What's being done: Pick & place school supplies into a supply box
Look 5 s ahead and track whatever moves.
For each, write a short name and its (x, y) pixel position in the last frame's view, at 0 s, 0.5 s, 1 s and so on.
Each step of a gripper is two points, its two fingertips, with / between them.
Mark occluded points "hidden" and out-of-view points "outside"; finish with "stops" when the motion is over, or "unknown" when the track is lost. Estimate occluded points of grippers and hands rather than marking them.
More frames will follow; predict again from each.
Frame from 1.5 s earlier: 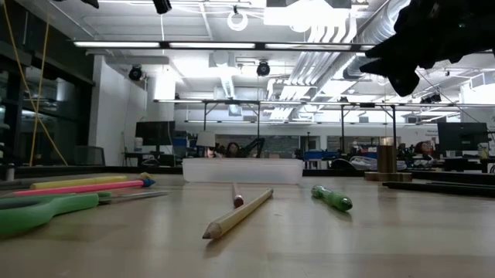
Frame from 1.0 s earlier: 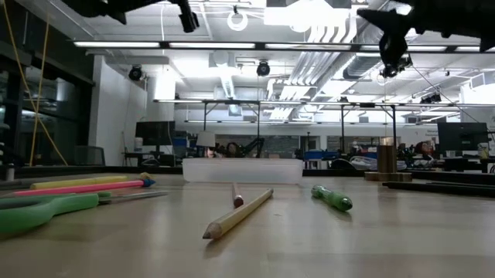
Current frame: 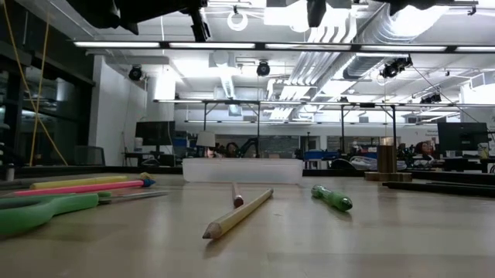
pink pen: hidden hidden hidden hidden (231, 2) (233, 3) (233, 3) (232, 4) (233, 5) (234, 7) (234, 16)
robot's left gripper: outside outside outside outside outside outside stops
robot's right gripper: outside outside outside outside/(236, 5) outside/(234, 8) outside/(235, 15) outside/(219, 21) outside/(214, 21) (216, 1)/(216, 32) (218, 7)/(218, 27) (218, 13)/(218, 16)

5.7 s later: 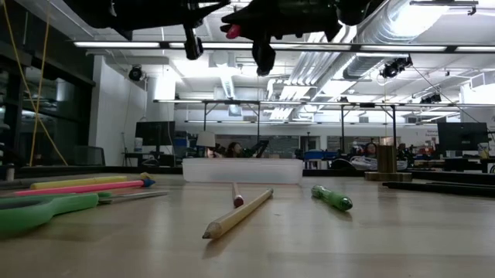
pink pen: (237, 21) (254, 20) (258, 19) (260, 19) (256, 43) (251, 74) (249, 98) (250, 116) (252, 121) (256, 133) (257, 143)
robot's left gripper: (231, 2)/outside (208, 53)/(209, 50) (178, 102)/(179, 100) (174, 106)/(176, 104) (162, 115)/(164, 113) (163, 113)/(165, 112) (161, 71)/(162, 70) (151, 38)/(151, 36) (146, 25)/(146, 23) (147, 30)/(147, 28) (142, 40)/(142, 37)
robot's right gripper: (222, 20)/(222, 22) (238, 28)/(238, 30) (241, 32)/(242, 33) (248, 32)/(249, 33) (243, 72)/(244, 73) (245, 101)/(245, 101) (248, 122)/(248, 122) (249, 139)/(250, 140) (254, 143)/(254, 143) (260, 158)/(260, 158) (263, 164)/(263, 164)

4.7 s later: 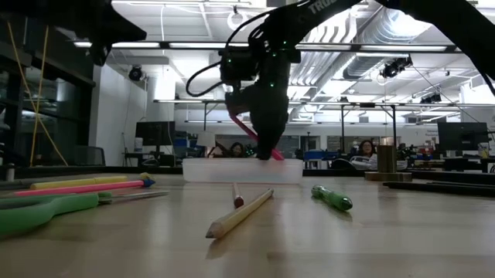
pink pen: (258, 141) (257, 145) (254, 157) (252, 169) (250, 179) stops
robot's left gripper: (146, 36)/(146, 34) (138, 41)/(138, 39) (137, 44)/(137, 41) (137, 44)/(137, 41) (136, 46)/(136, 43) (136, 45)/(135, 42) (134, 43)/(133, 40) (133, 42)/(133, 39) (134, 33)/(133, 30) (132, 28)/(131, 25) (132, 27)/(131, 24)
robot's right gripper: (264, 162)/(264, 162) (264, 170)/(265, 171) (264, 178)/(265, 178) (261, 179)/(261, 179) (261, 179)/(261, 179) (245, 153)/(247, 154) (251, 98)/(253, 101) (276, 63)/(276, 68) (283, 26)/(284, 32) (283, 25)/(285, 31) (286, 15)/(287, 21)

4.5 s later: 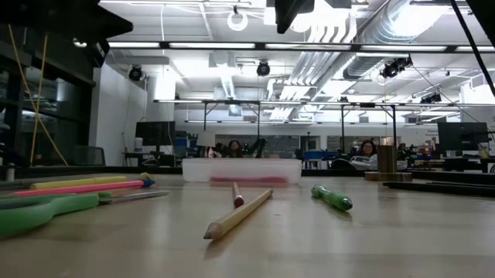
robot's left gripper: (132, 28)/(131, 25) (132, 27)/(131, 24) (131, 26)/(129, 23) (132, 20)/(131, 17) (135, 21)/(133, 18) (135, 23)/(134, 20) (135, 25)/(134, 22) (135, 29)/(134, 26) (134, 32)/(133, 29) (133, 35)/(132, 32) (132, 40)/(131, 37)
robot's right gripper: (283, 25)/(285, 31) (286, 15)/(287, 21) outside (357, 21)/(357, 27) (402, 63)/(402, 69) (445, 114)/(446, 117) (453, 142)/(457, 144) (466, 157)/(470, 157) (475, 173)/(478, 172) (490, 203)/(491, 200) (490, 206)/(492, 203)

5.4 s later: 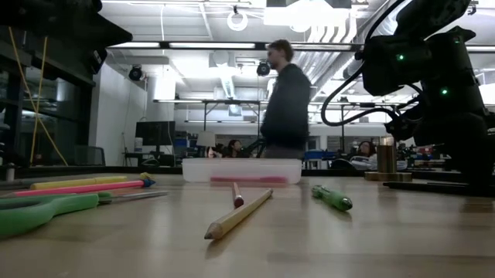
dark blue pen: (463, 185) (464, 180) (440, 133) (383, 66) (350, 30) (332, 20) (300, 13) (267, 7) (252, 12) (246, 18) (246, 21)
robot's right gripper: (490, 204)/(490, 204) (487, 179)/(487, 179) (451, 139)/(451, 139) (357, 56)/(357, 57) (338, 23)/(338, 23) (326, 11)/(327, 11) (291, 8)/(291, 9) (262, 4)/(262, 4) (241, 1)/(241, 1) (244, 22)/(245, 23) (245, 25)/(245, 25)

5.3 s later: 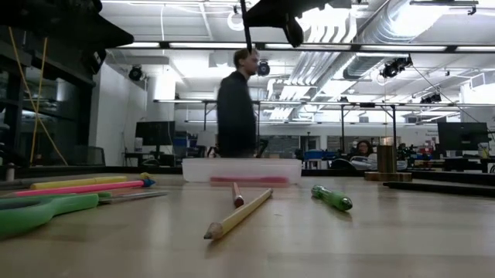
dark blue pen: (246, 23) (242, 49) (237, 74) (236, 102) (244, 136) (245, 153) (250, 164) (254, 174) stops
robot's right gripper: (241, 21)/(241, 22) (229, 44)/(229, 44) (229, 53)/(229, 53) (231, 101)/(231, 101) (239, 135)/(239, 136) (243, 157)/(244, 157) (245, 159)/(245, 159) (253, 171)/(254, 171) (250, 170)/(250, 170) (249, 170)/(251, 170) (238, 148)/(240, 148)

